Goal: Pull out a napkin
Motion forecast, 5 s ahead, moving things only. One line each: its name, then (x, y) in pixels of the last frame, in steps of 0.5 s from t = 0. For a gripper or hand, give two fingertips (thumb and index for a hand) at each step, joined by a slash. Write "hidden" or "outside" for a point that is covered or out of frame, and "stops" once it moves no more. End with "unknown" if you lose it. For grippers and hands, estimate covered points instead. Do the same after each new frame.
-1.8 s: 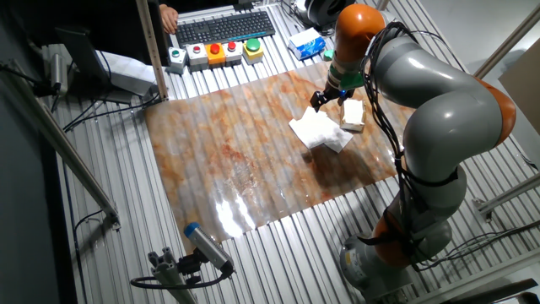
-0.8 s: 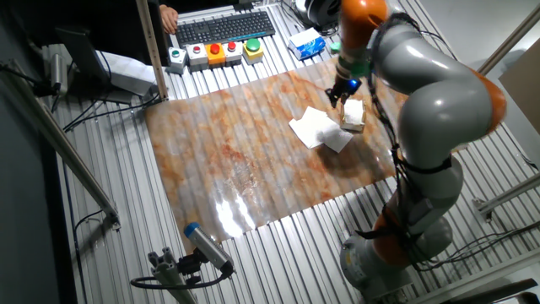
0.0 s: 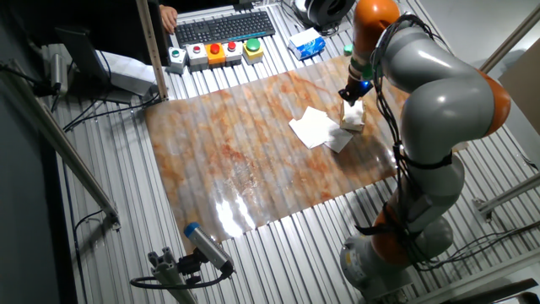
gripper: (349, 104)/(349, 104) (349, 105)/(349, 105) (349, 105)/(349, 105) (349, 105)/(349, 105) (350, 105)/(355, 104) (350, 108)/(357, 108) (347, 110)/(359, 110) (346, 112)/(357, 112) (345, 114)/(357, 113) (348, 116)/(354, 115) (351, 114)/(351, 114)

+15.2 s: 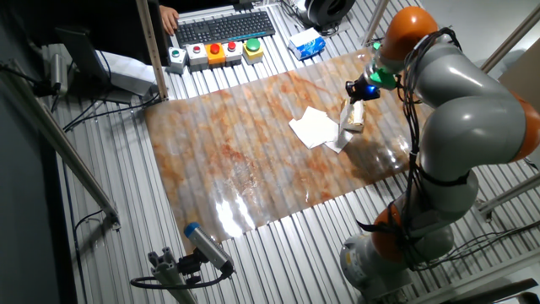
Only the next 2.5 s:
white paper napkin: (345, 120) (343, 124) (338, 133) stops
human hand: (177, 25)/(175, 33) (177, 25)/(175, 33) (177, 25)/(175, 33) (177, 25)/(175, 33) (206, 18)/(206, 27) (249, 9)/(254, 19)

